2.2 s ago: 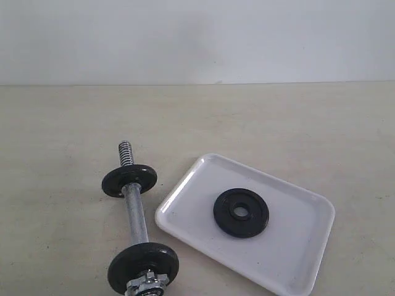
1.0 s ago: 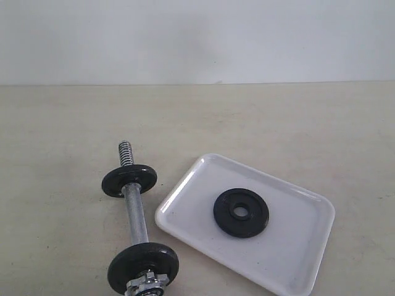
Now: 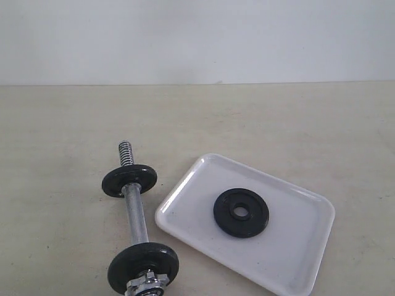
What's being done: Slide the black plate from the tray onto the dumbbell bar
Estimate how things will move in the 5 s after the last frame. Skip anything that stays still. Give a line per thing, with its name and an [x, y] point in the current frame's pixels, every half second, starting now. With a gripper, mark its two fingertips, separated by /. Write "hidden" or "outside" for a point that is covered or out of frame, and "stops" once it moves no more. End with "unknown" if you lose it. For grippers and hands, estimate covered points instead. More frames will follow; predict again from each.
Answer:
robot's left gripper: outside outside outside outside outside outside outside outside outside [7, 128]/[10, 127] [78, 208]/[91, 205]
robot's right gripper: outside outside outside outside outside [374, 47]/[374, 47] [334, 131]/[334, 131] [315, 140]/[315, 140] [310, 144]/[310, 144] stops

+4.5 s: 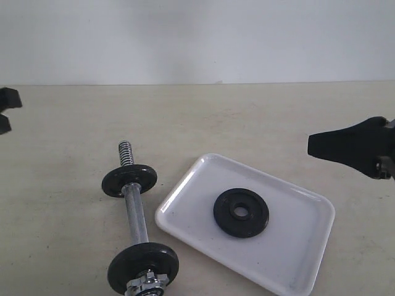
chrome dumbbell bar with plates: [138, 228] [138, 228] [138, 228] [138, 228] [138, 228] [138, 228] [138, 228] [141, 227] [146, 226] [150, 226] [96, 227]
robot's left gripper: [7, 128]/[10, 127] [78, 208]/[91, 205] [75, 222]/[121, 208] [74, 241]/[120, 228] [106, 197]/[145, 171] [112, 188]/[147, 164] [118, 206]/[154, 185] [117, 216]/[152, 196] [128, 206]/[163, 186] [155, 207]/[170, 201] [124, 211]/[136, 215]
robot's right gripper: [308, 145]/[308, 145] [308, 145]/[308, 145] [305, 147]/[305, 147] [305, 147]/[305, 147] [304, 148]/[304, 148] [300, 151]/[300, 151] stops

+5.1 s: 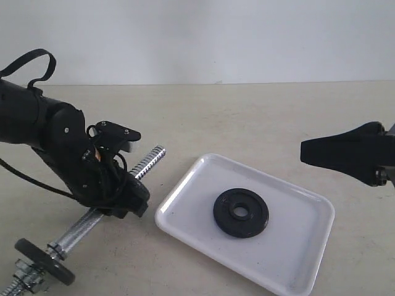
chrome dumbbell bar with plates: [82, 227] [64, 223] [74, 225] [84, 226] [82, 232] [78, 224] [78, 216] stops
robot's left gripper: [113, 213]/[125, 220] [91, 219]/[100, 229] [94, 216]/[100, 227] [117, 217]/[125, 226] [121, 218]/[129, 229] [116, 193]/[124, 204] [117, 187]/[125, 198] [117, 187]/[125, 198] [117, 187]/[126, 198] [117, 187]/[126, 197] [119, 189]/[128, 199]
robot's right gripper: [300, 151]/[300, 151] [307, 171]/[307, 171] [308, 170]/[308, 170] [309, 170]/[309, 170] [309, 169]/[309, 169] [308, 169]/[308, 169] [291, 157]/[318, 154] [267, 115]/[301, 105] [273, 116]/[308, 66] outside outside

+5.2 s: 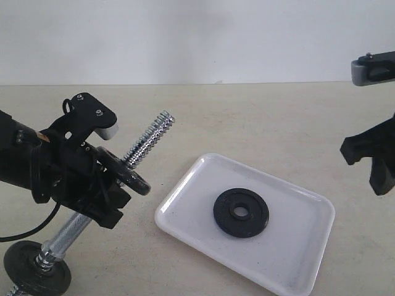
robot's right gripper: [374, 189]/outside [307, 166]/[355, 166] [247, 194]/[288, 186] [232, 201]/[270, 191] [230, 202]/[268, 193] [218, 202]/[274, 193] [220, 226]/[275, 215] [216, 219]/[269, 208] [206, 220]/[256, 204] [209, 226]/[260, 209] [209, 237]/[257, 214]

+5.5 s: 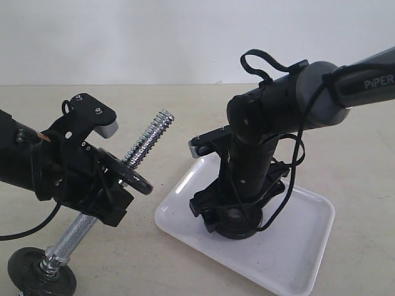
black weight plate: [235, 215] [235, 216] [239, 183] [250, 148] [257, 123] [252, 121] [232, 124] [222, 124] [220, 123] [218, 120] [218, 119]
chrome dumbbell bar with plates: [85, 220] [85, 220] [85, 220] [86, 221] [86, 221] [86, 219] [93, 211] [102, 205] [112, 200] [119, 196] [120, 195]
robot's left gripper: [122, 191]/[132, 201] [122, 191]/[132, 201] [122, 191]/[132, 201] [123, 192]/[132, 202] [125, 192]/[133, 203] [125, 190]/[132, 203] [129, 187]/[134, 201] [149, 180]/[153, 196] [162, 174]/[166, 190] [164, 171]/[168, 187] [166, 164]/[171, 180]
robot's right gripper: [212, 235]/[254, 214] [208, 227]/[251, 206] [209, 192]/[256, 171] [217, 154]/[269, 132] [220, 122]/[278, 104] [218, 126]/[277, 111] [196, 130]/[255, 116] [182, 126]/[241, 114] [180, 126]/[238, 115] [177, 126]/[236, 114] [171, 119]/[229, 106]

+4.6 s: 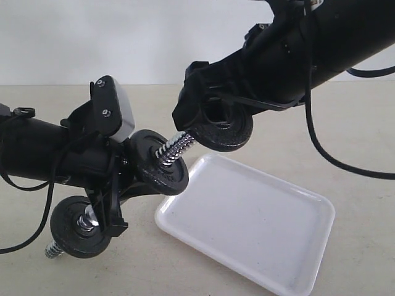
black weight plate: [218, 118] [218, 119] [217, 120] [203, 139] [194, 149] [193, 148] [190, 152] [181, 164] [159, 146] [137, 124] [126, 118]
chrome dumbbell bar with plates: [119, 195] [120, 195] [122, 195] [138, 198] [148, 199] [147, 198] [145, 197] [138, 196] [120, 186] [101, 176] [95, 175]
robot's left gripper: [165, 168]/[170, 184] [166, 164]/[171, 180] [170, 170]/[173, 187] [184, 181]/[186, 199] [189, 181]/[190, 200] [187, 179]/[189, 197] [187, 177]/[189, 196] [177, 178]/[180, 195] [150, 152]/[158, 164] [135, 142]/[145, 151] [123, 137]/[135, 144]
robot's right gripper: [176, 123]/[234, 111] [171, 118]/[229, 105] [173, 132]/[229, 116] [152, 155]/[208, 138] [149, 157]/[206, 140] [149, 156]/[205, 137] [152, 157]/[207, 135] [144, 128]/[201, 111] [151, 115]/[207, 98] [153, 132]/[210, 115] [158, 156]/[215, 138]

